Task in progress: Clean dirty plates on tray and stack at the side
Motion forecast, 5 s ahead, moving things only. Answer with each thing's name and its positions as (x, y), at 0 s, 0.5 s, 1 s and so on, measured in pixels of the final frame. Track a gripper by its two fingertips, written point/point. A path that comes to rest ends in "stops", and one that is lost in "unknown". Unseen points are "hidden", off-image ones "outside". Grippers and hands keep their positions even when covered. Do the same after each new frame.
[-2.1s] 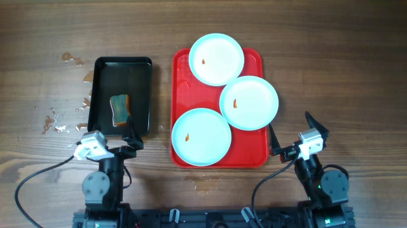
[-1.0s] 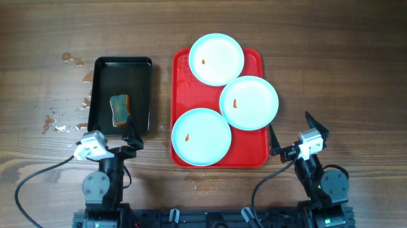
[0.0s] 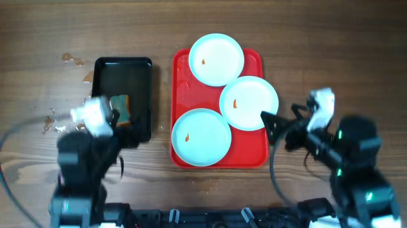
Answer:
green and orange sponge: (120, 110) (122, 111) (126, 111) (129, 110) (129, 109) (130, 110) (131, 108) (152, 113) (187, 129) (196, 135) (191, 131)
robot's left gripper: (118, 108)/(149, 107) (115, 115)/(129, 109) (120, 108)/(131, 104) (129, 102)/(129, 102) (122, 110)/(135, 106) (119, 108)/(137, 103) (126, 108)/(126, 108) (153, 114)/(153, 114) (188, 125)/(188, 125) (203, 131)/(203, 131) (203, 131)/(203, 131)
robot's right gripper: (262, 111)/(291, 104) (248, 101)/(270, 99) (248, 101)/(269, 99) (248, 101)/(269, 99) (248, 102)/(269, 101) (247, 113)/(266, 110) (238, 123)/(251, 121) (229, 135)/(237, 134) (232, 137)/(233, 137) stops

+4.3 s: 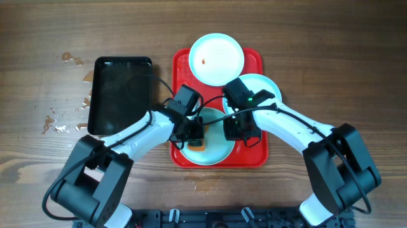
green and orange sponge: (198, 136) (193, 133) (189, 129) (179, 124) (150, 111) (184, 123) (195, 128) hidden hidden (125, 115) (125, 115)
light blue plate: (205, 136) (204, 135) (202, 134) (201, 134) (203, 136) (210, 136) (211, 135) (211, 134) (212, 135) (217, 132) (222, 128)
robot's left gripper: (199, 135)/(199, 135) (203, 130)/(204, 130) (205, 131)/(205, 131) (179, 126)/(179, 126) (138, 106)/(138, 106) (188, 118)/(188, 118) (188, 123)/(188, 123) (149, 98)/(149, 98) (104, 112)/(127, 100) stops
robot's right gripper: (233, 137)/(234, 137) (237, 135)/(237, 135) (235, 136)/(236, 136) (231, 137)/(231, 137) (233, 140)/(234, 140) (241, 139)/(241, 139) (239, 138)/(239, 138) (241, 138)/(241, 138) (248, 116)/(249, 116) (237, 132)/(237, 132) (250, 112)/(250, 112)

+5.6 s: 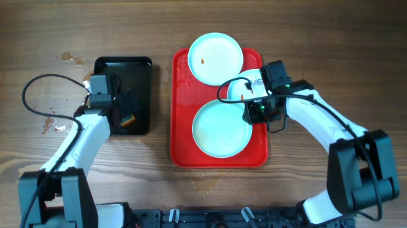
light blue plate: (222, 129) (222, 119) (220, 110) (219, 102) (215, 103) (222, 106) (289, 81) (320, 92) (322, 98) stops
light blue plate: (256, 96) (256, 95) (256, 95) (256, 95) (256, 95) (256, 95) (256, 95) (256, 95) (257, 95) (248, 104) (228, 123)
robot's right gripper: (244, 118)/(251, 117) (252, 113)/(252, 113) (250, 109)/(250, 109) (248, 98)/(248, 98) (246, 99)/(247, 98) (256, 100)/(257, 100) (301, 92)/(302, 92) (345, 111)/(348, 116) (277, 92)/(288, 94) (284, 106)/(284, 106) (252, 121)/(261, 123)

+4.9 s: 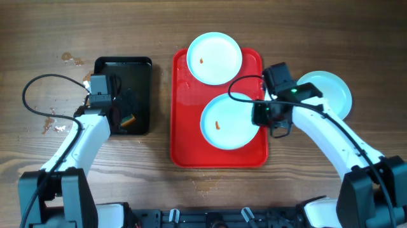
green and orange sponge: (125, 115) (125, 115) (126, 117) (134, 115) (139, 115) (138, 115) (136, 115) (135, 115) (136, 108) (133, 111) (133, 112)
light blue plate: (230, 121) (223, 131) stops
robot's left gripper: (102, 114)/(129, 100) (102, 114)/(129, 100) (120, 121)/(136, 111) (125, 109)/(125, 109) (134, 105)/(142, 105) (126, 108)/(143, 104) (130, 111)/(136, 111) (134, 104)/(135, 104) (128, 119)/(138, 118) (119, 104)/(138, 102) (132, 114)/(132, 114)
robot's right gripper: (257, 120)/(260, 121) (246, 101)/(257, 99) (248, 106)/(263, 103) (249, 108)/(263, 106) stops

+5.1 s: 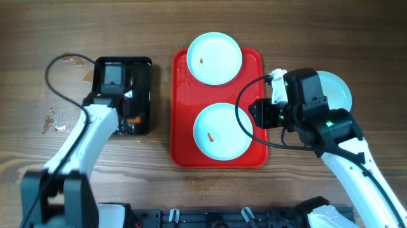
green and orange sponge: (133, 112) (129, 115) (195, 108) (216, 127) (201, 119) (178, 105) (154, 90) hidden hidden hidden (127, 118)
light blue plate: (223, 131) (223, 131) (225, 131) (223, 130) (221, 128) (220, 127) (218, 126) (219, 125) (219, 125) (220, 122) (225, 108)
robot's left gripper: (131, 110)/(131, 110) (128, 111)/(128, 111) (194, 107)/(194, 107) (222, 125)/(222, 125) (219, 127)/(219, 127) (192, 120)/(192, 120) (155, 94)/(155, 94) (207, 119)/(207, 119) (192, 115)/(192, 115) (122, 94)/(122, 94) (105, 116)/(133, 107)
robot's right gripper: (250, 109)/(263, 107) (250, 110)/(262, 108) (251, 134)/(254, 134) (248, 132)/(250, 132) (246, 132)/(247, 132) (243, 132)/(243, 132) (245, 133)/(245, 133) (248, 130)/(249, 130) (247, 129)/(248, 129) (248, 122)/(249, 122) (257, 103)/(257, 103)

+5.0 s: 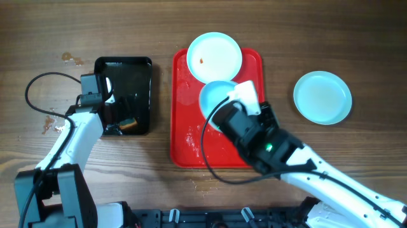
light blue plate: (225, 108) (226, 101) (225, 100) (224, 101) (223, 101) (222, 102) (264, 99) (305, 96) (322, 95) stops
light blue plate: (214, 58) (214, 58) (214, 58) (214, 58) (214, 58) (214, 58) (214, 58) (214, 58) (215, 59) (216, 59) (217, 87)
robot's right gripper: (257, 103)/(257, 103) (251, 97)/(251, 97) (250, 96)/(250, 96) (251, 96)/(251, 96) (246, 92)/(246, 92) (247, 95)/(247, 95) (336, 88)/(336, 88) (333, 87)/(342, 97) (231, 70)/(243, 67) (238, 66)/(245, 66) (250, 95)/(251, 96)

